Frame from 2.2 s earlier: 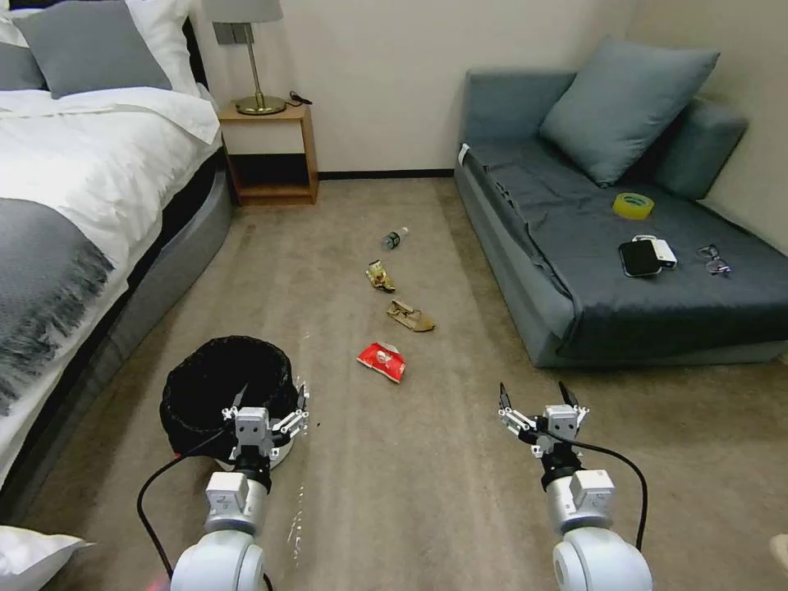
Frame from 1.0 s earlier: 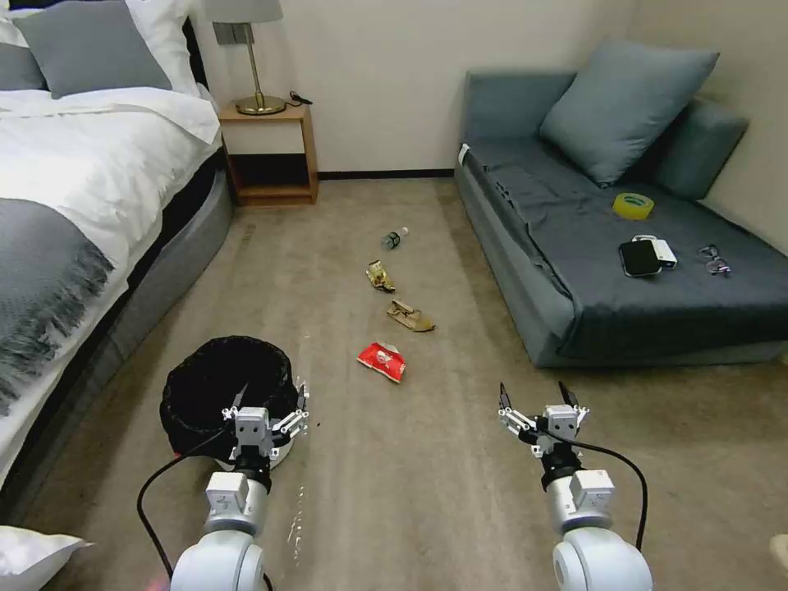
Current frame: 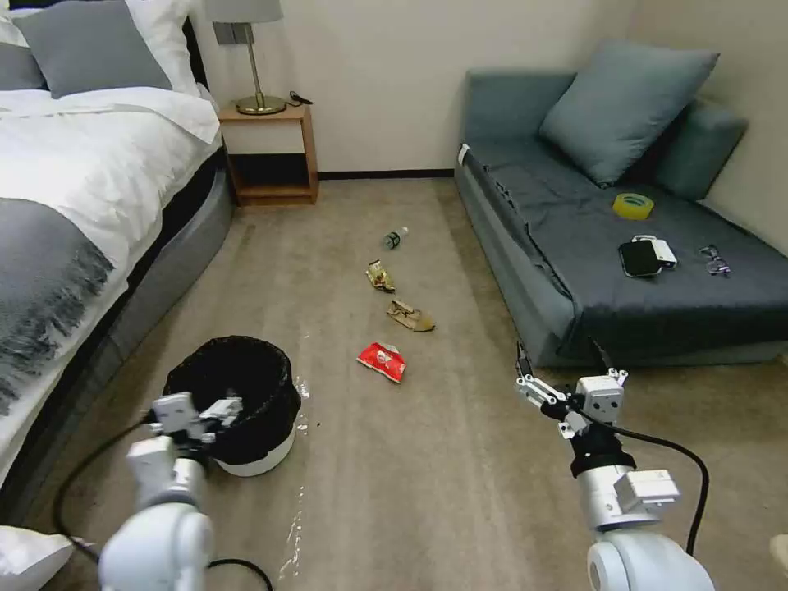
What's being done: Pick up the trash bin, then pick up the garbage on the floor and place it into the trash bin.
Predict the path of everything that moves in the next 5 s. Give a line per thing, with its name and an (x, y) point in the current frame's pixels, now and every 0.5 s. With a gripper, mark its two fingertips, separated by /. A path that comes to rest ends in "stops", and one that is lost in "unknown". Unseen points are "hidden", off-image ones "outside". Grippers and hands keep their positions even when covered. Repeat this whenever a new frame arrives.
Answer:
trash bin with black liner: (232, 404) (232, 404) (232, 404) (232, 404) (233, 405) (231, 399) (214, 400) (205, 402) (205, 399) (202, 397) (199, 396)
red snack bag: (383, 361) (383, 361) (383, 361) (383, 361) (383, 361) (383, 361) (383, 361) (383, 362) (382, 385) (381, 424) (380, 462)
brown paper bag: (411, 318) (411, 318) (411, 318) (411, 318) (411, 318) (411, 318) (411, 318) (411, 318) (411, 335) (414, 365) (415, 393)
gold foil wrapper: (380, 277) (380, 277) (380, 277) (380, 277) (380, 277) (380, 277) (380, 277) (380, 278) (379, 290) (379, 312) (378, 334)
robot's left gripper: (164, 404)/(224, 387) (129, 408)/(184, 380) (151, 422)/(199, 395) (160, 427)/(201, 401) (179, 421)/(195, 411) (184, 418)/(186, 417) (149, 394)/(150, 393) (137, 408)/(138, 408) stops
robot's right gripper: (589, 344)/(521, 349) (582, 345)/(514, 350) (590, 345)/(522, 349) (589, 343)/(522, 347) (593, 341)/(524, 344) (607, 340)/(537, 339) (621, 326)/(550, 321) (609, 327)/(540, 327) (611, 330)/(541, 330) (603, 332)/(534, 334) (593, 329)/(524, 333)

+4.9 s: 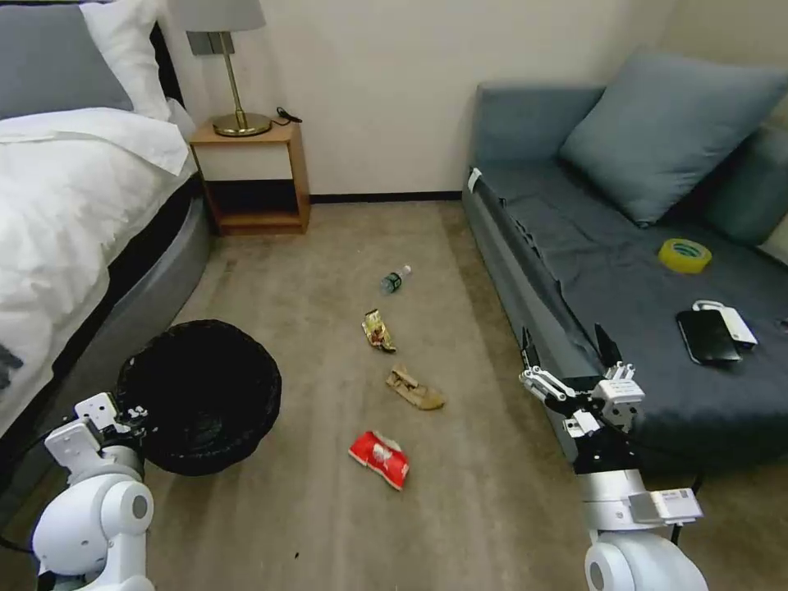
trash bin with black liner: (199, 396) (198, 394) (196, 396) (198, 398) (190, 402) (182, 406) (183, 408) (191, 409) (199, 411) (210, 416) (211, 414)
red snack bag: (380, 458) (380, 479) (380, 479) (380, 479) (380, 479) (380, 479) (359, 452) (324, 408) (279, 378) (216, 410) (229, 435)
brown paper bag: (415, 390) (415, 406) (415, 406) (415, 406) (415, 406) (415, 406) hidden hidden hidden (415, 406) (415, 406)
robot's left gripper: (132, 406)/(133, 405) (131, 405)/(132, 405) (130, 405)/(131, 405) (131, 406)/(133, 406) (119, 415)/(120, 414) (110, 419)/(112, 418) (111, 419)/(113, 419) (117, 421)/(118, 420) (137, 419)/(138, 418) (145, 423)/(146, 422) (148, 420)/(149, 420)
robot's right gripper: (596, 331)/(527, 334) (553, 313)/(488, 322) (435, 368)/(395, 390) (424, 434)/(398, 465) (400, 444)/(377, 474) (390, 457)/(373, 478) (388, 467)/(385, 470) (395, 404)/(394, 404) (260, 374)/(260, 374) (224, 391)/(221, 394) (245, 364)/(216, 386)

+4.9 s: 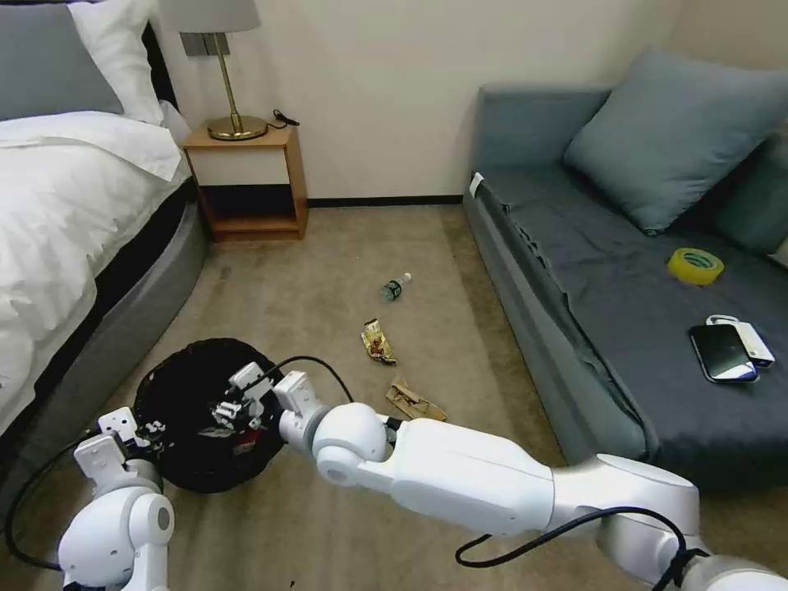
trash bin with black liner: (212, 415) (207, 410) (196, 405) (194, 406) (194, 406) (194, 408) (193, 415) stops
red snack bag: (232, 433) (220, 441) (213, 436) (211, 437) (211, 437) (211, 440) stops
brown paper bag: (415, 406) (415, 406) (415, 406) (416, 419) (418, 460) (419, 474) stops
gold foil wrapper: (377, 344) (377, 344) (377, 344) (377, 353) (376, 383) (376, 393) stops
robot's left gripper: (148, 421)/(150, 420) (140, 417)/(142, 416) (129, 415)/(131, 414) (127, 415)/(128, 415) (126, 417)/(128, 416) (127, 418)/(129, 417) (127, 424)/(129, 423) stops
robot's right gripper: (234, 378)/(209, 398) (414, 273)/(365, 299) (553, 319)/(489, 321) (534, 327)/(471, 331) (525, 328)/(464, 333) (457, 353)/(412, 368) (453, 413)/(420, 437) (442, 437)/(413, 462) (448, 420)/(417, 444) (443, 455)/(413, 483) (432, 466)/(413, 484)

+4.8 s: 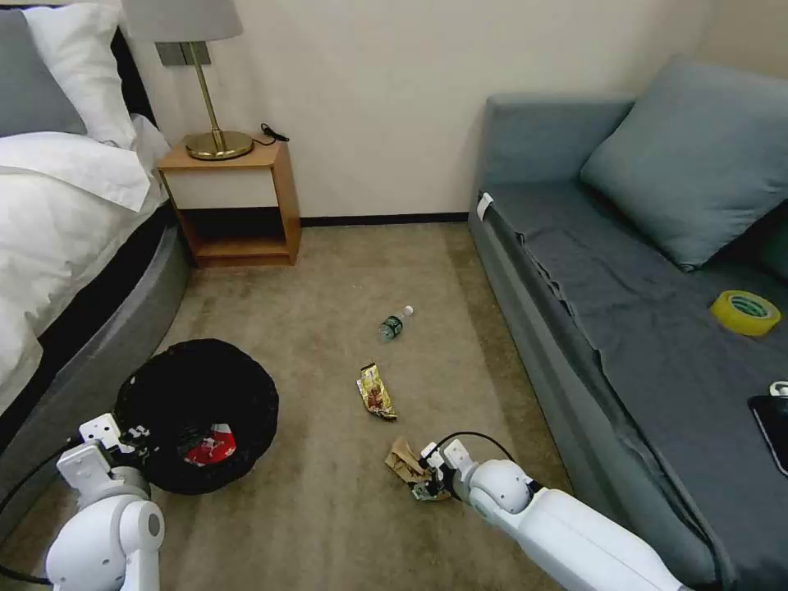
trash bin with black liner: (197, 416) (197, 415) (206, 419) (215, 423) (227, 427) (230, 424) (232, 423) stops
red snack bag: (212, 446) (212, 446) (218, 450) (225, 454) (238, 457) (240, 455) hidden (248, 451) stops
brown paper bag: (419, 473) (417, 474) (387, 429) (357, 384) (238, 389) (233, 424) (229, 446) (242, 437) (249, 433) (232, 425) (224, 426)
robot's left gripper: (129, 425)/(131, 424) (132, 425)/(133, 424) (133, 425)/(135, 424) (148, 428)/(149, 427) (165, 431)/(167, 431) (170, 428)/(172, 427) (173, 426)/(175, 425) (180, 423)/(181, 423) stops
robot's right gripper: (436, 462)/(411, 485) (429, 471)/(420, 480) (424, 477)/(424, 477) (384, 396)/(383, 396) (250, 401)/(250, 401) (248, 413)/(230, 424) (266, 404)/(219, 433) (266, 403)/(217, 437) (277, 373)/(239, 412) (256, 392)/(205, 415) (273, 394)/(223, 412)

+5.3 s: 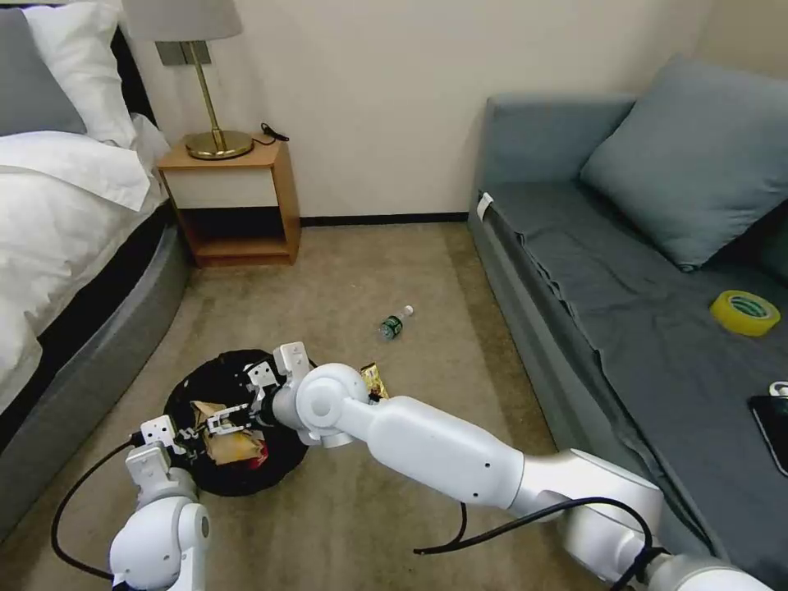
trash bin with black liner: (236, 422) (238, 421) (238, 420) (238, 419) (231, 414) (221, 413) (217, 413) (214, 412) (210, 407) stops
brown paper bag: (227, 433) (249, 411) (247, 425) (245, 439) (240, 438) (232, 437) (229, 437) (227, 437) (225, 431) stops
gold foil wrapper: (376, 393) (376, 393) hidden hidden (376, 393) (376, 393) (375, 400) (373, 439) (373, 478) stops
robot's left gripper: (179, 425)/(180, 424) (180, 424)/(181, 424) (179, 423)/(181, 423) (179, 423)/(180, 422) (169, 419)/(171, 419) (156, 418)/(158, 417) (151, 419)/(153, 419) (148, 419)/(149, 418) (143, 415)/(144, 414) stops
robot's right gripper: (262, 407)/(209, 424) (274, 367)/(235, 405) (236, 337)/(212, 389) (252, 319)/(220, 368) (423, 240)/(373, 262) (529, 318)/(466, 326) (506, 350)/(443, 356) (503, 345)/(441, 352) (476, 341)/(420, 348) (426, 363)/(381, 370) (406, 407)/(367, 420)

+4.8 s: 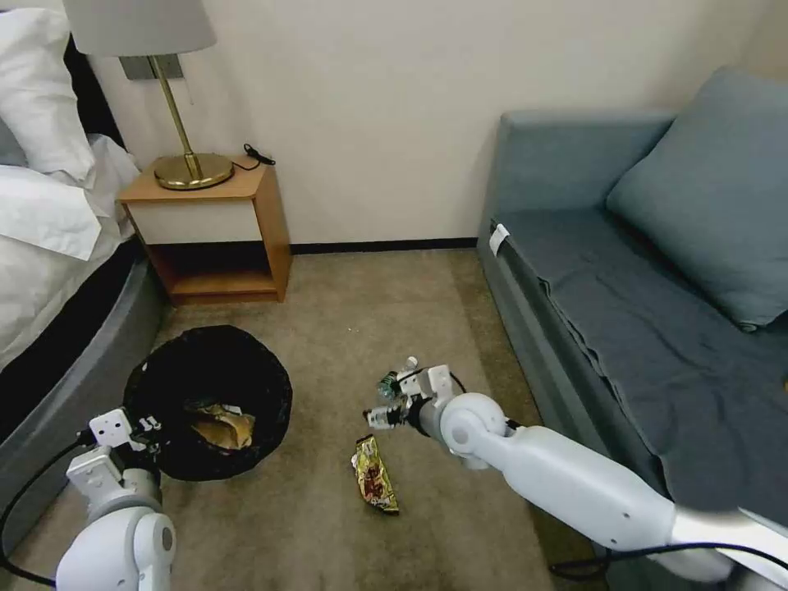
trash bin with black liner: (208, 403) (208, 403) (208, 402) (209, 400) (210, 399) (211, 398) (218, 402) (226, 406) (234, 411) stops
brown paper bag: (223, 426) (223, 426) (223, 425) (224, 424) (225, 423) (226, 421) (232, 425) (238, 430) (245, 435) stops
gold foil wrapper: (373, 475) (373, 475) (373, 475) (372, 475) (370, 475) (368, 475) (335, 438) (295, 391) (254, 345) (232, 383) (224, 427)
robot's left gripper: (137, 410)/(139, 409) (142, 410)/(144, 409) (142, 411)/(143, 410) (142, 410)/(143, 409) (143, 408)/(144, 407) (145, 406)/(146, 406) (147, 406)/(149, 406) (157, 410)/(158, 410) (171, 417)/(172, 417) stops
robot's right gripper: (409, 381)/(367, 390) (389, 456)/(353, 477) (381, 472)/(346, 497) (390, 472)/(358, 498) (387, 474)/(361, 496) (380, 482)/(369, 491) (372, 485)/(372, 485) (391, 424)/(391, 424) (264, 360)/(264, 360) (233, 418)/(233, 419) (249, 403)/(225, 419)

